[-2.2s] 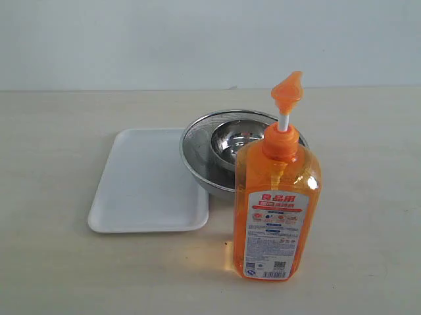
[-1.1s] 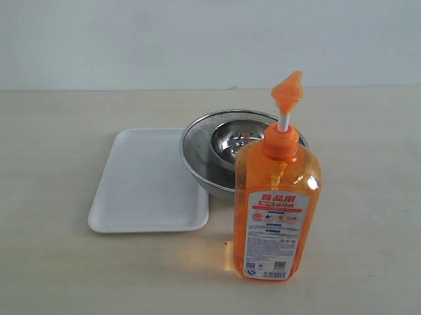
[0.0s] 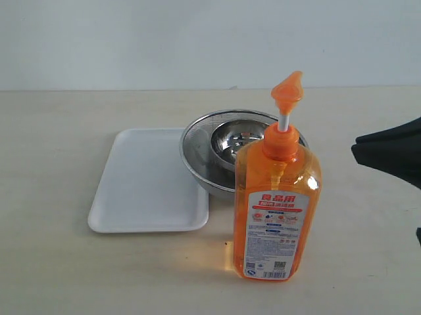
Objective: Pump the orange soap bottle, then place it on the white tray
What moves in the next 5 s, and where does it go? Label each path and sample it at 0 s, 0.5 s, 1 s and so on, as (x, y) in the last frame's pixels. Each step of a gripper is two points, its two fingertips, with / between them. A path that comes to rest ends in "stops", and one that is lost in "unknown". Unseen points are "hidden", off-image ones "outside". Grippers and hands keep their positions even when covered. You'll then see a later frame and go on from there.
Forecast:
orange soap pump bottle: (276, 194) (276, 194) (276, 194) (276, 193) (275, 192) (275, 191) (275, 193) (314, 172) (369, 141) (374, 127) (364, 128)
right gripper: (352, 151)/(357, 139) (338, 153)/(360, 121) (313, 155)/(344, 114) (272, 159)/(302, 121) (245, 156)/(276, 123) (242, 141)/(268, 119) (245, 141)/(265, 117) (290, 112)/(314, 93) (352, 71)/(382, 58) (345, 66)/(382, 49) (322, 74)/(357, 50)

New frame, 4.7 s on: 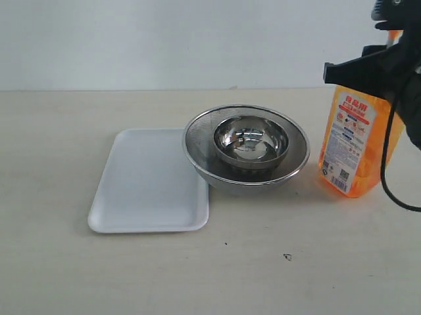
right gripper: (324, 73)/(363, 51) (321, 74)/(353, 49) (343, 65)/(368, 42) (365, 72)/(383, 50) (388, 141)/(401, 117) (400, 149)/(413, 136) (407, 154)/(420, 148) outside outside outside (406, 93)/(412, 83)

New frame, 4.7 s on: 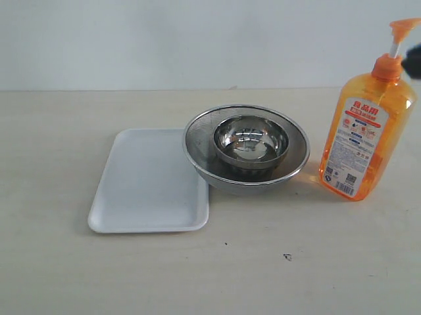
orange soap pump bottle: (368, 125) (368, 125) (368, 125) (368, 125) (368, 125) (367, 125) (366, 125) (361, 126) (357, 127) (352, 128) (351, 127)
right gripper: (402, 64)/(408, 53) (410, 117)/(415, 109) (405, 163)/(412, 149) (380, 181)/(385, 148) (377, 174)/(378, 159) (356, 148)/(380, 144) (339, 129)/(374, 121) (334, 119)/(370, 111) (329, 121)/(366, 112) (333, 120)/(368, 110) (337, 119)/(370, 108)

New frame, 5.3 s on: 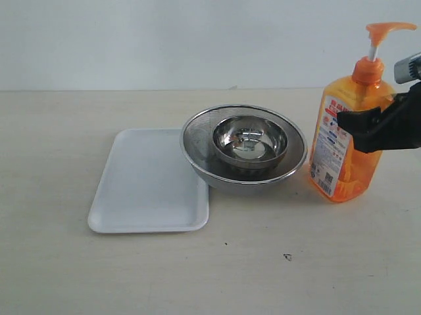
orange soap pump bottle: (352, 127) (362, 118) (347, 110) (343, 108) (341, 109) stops
right gripper: (337, 119)/(371, 108) (341, 113)/(374, 103) (318, 108)/(360, 98) (312, 107)/(355, 95) (310, 107)/(354, 95) (309, 106)/(353, 95) stops

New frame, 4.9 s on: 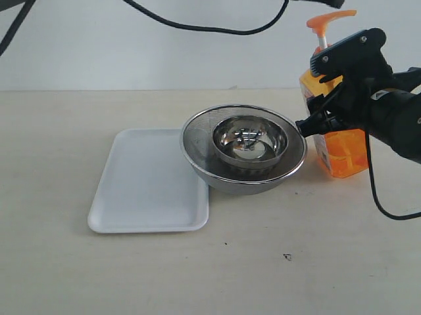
left gripper: (340, 6)/(343, 1) (354, 17)/(355, 9) (360, 33)/(360, 18) (343, 48)/(346, 27) (318, 59)/(323, 37) (309, 63)/(313, 42) (307, 64)/(311, 42) (308, 48)/(312, 28) (328, 14)/(331, 4) (335, 19)/(336, 9) (333, 24)/(334, 9)

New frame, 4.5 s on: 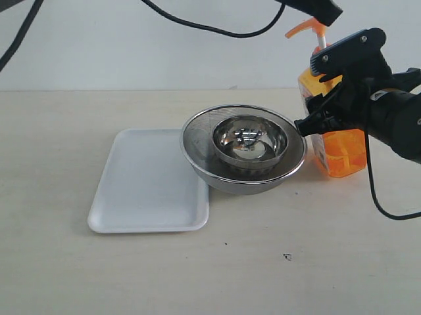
left gripper: (335, 19)/(336, 9) (333, 24)/(334, 9) (332, 29)/(332, 10) (331, 34)/(330, 11) (332, 34)/(331, 11) (332, 34)/(331, 12) (329, 29)/(328, 10) (324, 22)/(324, 5) (322, 35)/(322, 9) stops

